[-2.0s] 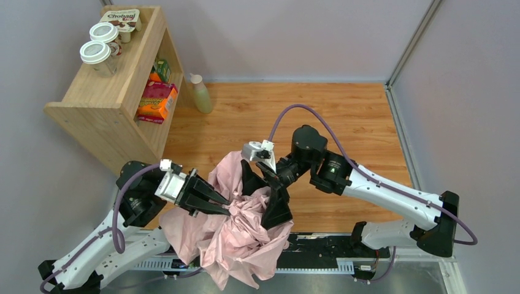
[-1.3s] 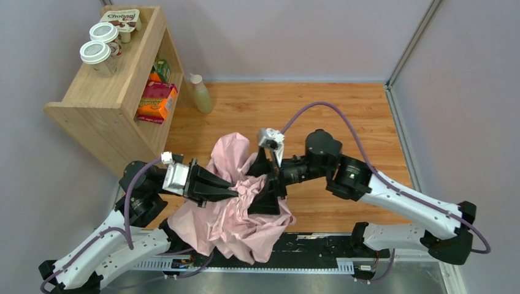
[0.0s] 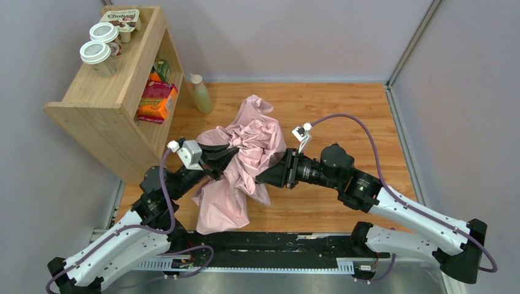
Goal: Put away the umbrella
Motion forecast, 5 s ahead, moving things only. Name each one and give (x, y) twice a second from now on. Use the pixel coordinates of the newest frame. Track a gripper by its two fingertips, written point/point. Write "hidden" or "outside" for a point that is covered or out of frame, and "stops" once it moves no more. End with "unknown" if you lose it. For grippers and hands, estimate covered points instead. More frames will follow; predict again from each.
pink folding umbrella: (240, 161) (240, 155) (240, 153) (241, 155) (241, 158) (241, 160) (242, 166) (243, 178) (242, 184) (244, 162) (247, 137)
robot's left gripper: (240, 145)/(240, 145) (238, 139)/(238, 139) (239, 137)/(239, 137) (237, 140)/(237, 140) (233, 141)/(233, 141) (230, 142)/(230, 142) (233, 147)/(233, 147) (242, 164)/(242, 164) (258, 173)/(258, 173) (239, 131)/(239, 131) (244, 109)/(244, 109)
robot's right gripper: (256, 177)/(260, 176) (256, 171)/(262, 173) (253, 172)/(260, 175) (256, 161)/(262, 167) (264, 156)/(264, 156) (274, 167)/(274, 167) (285, 171)/(291, 154) (280, 181)/(290, 155) (258, 197)/(258, 171) (294, 152)/(319, 144) (257, 181)/(269, 184)

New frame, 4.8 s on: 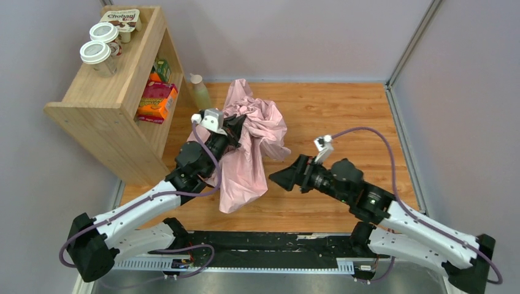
pink folding umbrella: (247, 141) (247, 135) (247, 136) (250, 144) (251, 143) (250, 143) (249, 149) (244, 167) (236, 190) (237, 193) (236, 183)
robot's left gripper: (244, 113)/(244, 113) (239, 103)/(239, 103) (232, 102)/(232, 102) (231, 102)/(231, 102) (230, 100)/(230, 100) (228, 103)/(228, 103) (228, 102)/(228, 102) (241, 130)/(241, 130) (250, 153)/(250, 153) (257, 164)/(257, 164) (236, 134)/(236, 134)
robot's right gripper: (269, 177)/(283, 176) (252, 176)/(257, 181) (253, 177)/(253, 177) (273, 213)/(265, 198) (263, 195)/(262, 188) (283, 195)/(270, 184) (292, 207)/(281, 191) (293, 172)/(310, 148) (277, 193)/(286, 163) (273, 205)/(276, 173) (269, 180)/(285, 156)

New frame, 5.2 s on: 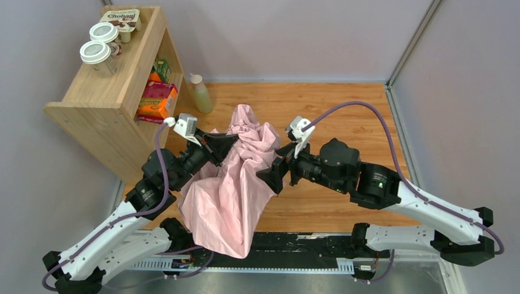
pink folding umbrella: (234, 179) (236, 182) (237, 186) (238, 188) (236, 185) (236, 182) (240, 182) (241, 188) (238, 195) (252, 187) (282, 161)
robot's left gripper: (237, 134)/(237, 134) (248, 149)/(248, 149) (248, 157)/(248, 157) (254, 154)/(254, 154) (251, 143)/(251, 143) (250, 142)/(250, 142) (258, 153)/(258, 153) (266, 160)/(266, 160) (263, 166)/(263, 166) (259, 144)/(260, 156) (220, 130)/(230, 135)
robot's right gripper: (258, 173)/(276, 152) (244, 166)/(264, 148) (293, 183)/(304, 154) (273, 188)/(275, 162) (255, 181)/(264, 157) (245, 170)/(267, 150) (264, 175)/(280, 149) (256, 181)/(265, 153) (248, 188)/(246, 176) (264, 188)/(263, 181) (305, 150)/(310, 147)

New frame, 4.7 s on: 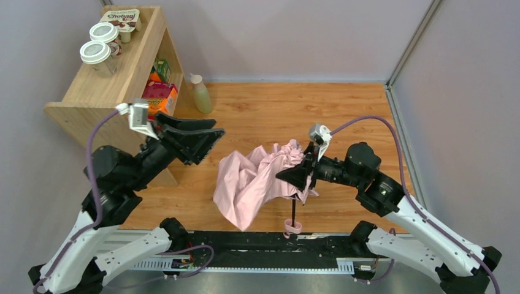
pink folding umbrella: (262, 179) (295, 147) (298, 162) (298, 152) (299, 129) (320, 103) (290, 140) (278, 160) (270, 169) stops
robot's left gripper: (219, 120)/(227, 128) (247, 141)/(258, 144) (260, 143)/(260, 143) (259, 157)/(259, 157) (234, 139)/(244, 142) (218, 157)/(229, 160) (205, 168)/(215, 171) (210, 182)/(217, 181) (225, 191)/(232, 180) (230, 183)/(234, 170) (237, 180)/(240, 166)
robot's right gripper: (277, 174)/(279, 169) (310, 145)/(316, 142) (311, 160)/(317, 156) (305, 200)/(304, 191) (315, 125)/(323, 121) (302, 95)/(306, 90) (273, 170)/(273, 164) (261, 184)/(263, 179) (248, 190)/(250, 186) stops

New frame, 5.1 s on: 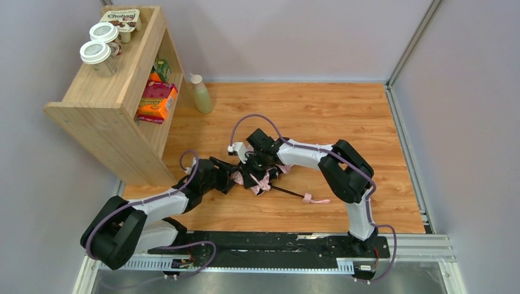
robot's left gripper: (237, 180)/(240, 167) (239, 178)/(240, 175) (238, 182)/(239, 178) (238, 187)/(240, 182) (239, 189)/(241, 184) (238, 188)/(240, 183) (231, 186)/(237, 172) (222, 174)/(227, 162) (235, 181)/(240, 168) (243, 176)/(248, 163) (244, 170)/(244, 170)
robot's right gripper: (246, 189)/(248, 185) (245, 190)/(247, 185) (250, 191)/(261, 171) (253, 203)/(262, 180) (244, 198)/(251, 178) (249, 190)/(251, 184) (247, 189)/(250, 184) (243, 186)/(246, 183) (245, 182)/(246, 182) stops

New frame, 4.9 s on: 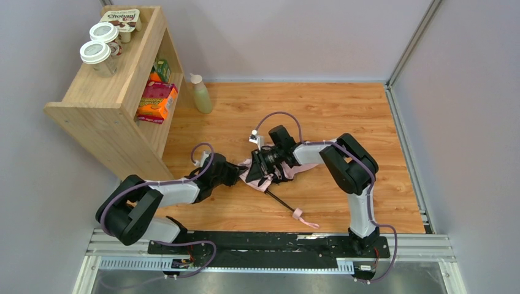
robot's left gripper: (244, 170)/(244, 169) (242, 173)/(242, 172) (238, 175)/(238, 174) (240, 177)/(240, 176) (239, 177)/(240, 176) (239, 180)/(239, 178) (238, 180)/(239, 178) (238, 180)/(238, 179) (237, 182)/(237, 180) (237, 183)/(238, 181) (240, 185)/(241, 183)
robot's right gripper: (246, 182)/(249, 180) (253, 175)/(268, 169) (297, 167)/(308, 175) (291, 168)/(291, 168) (267, 126)/(267, 126) (274, 134)/(274, 134) (265, 120)/(265, 120) (267, 120)/(267, 120) (277, 125)/(288, 128) (257, 179)/(273, 159) (249, 204)/(256, 181)

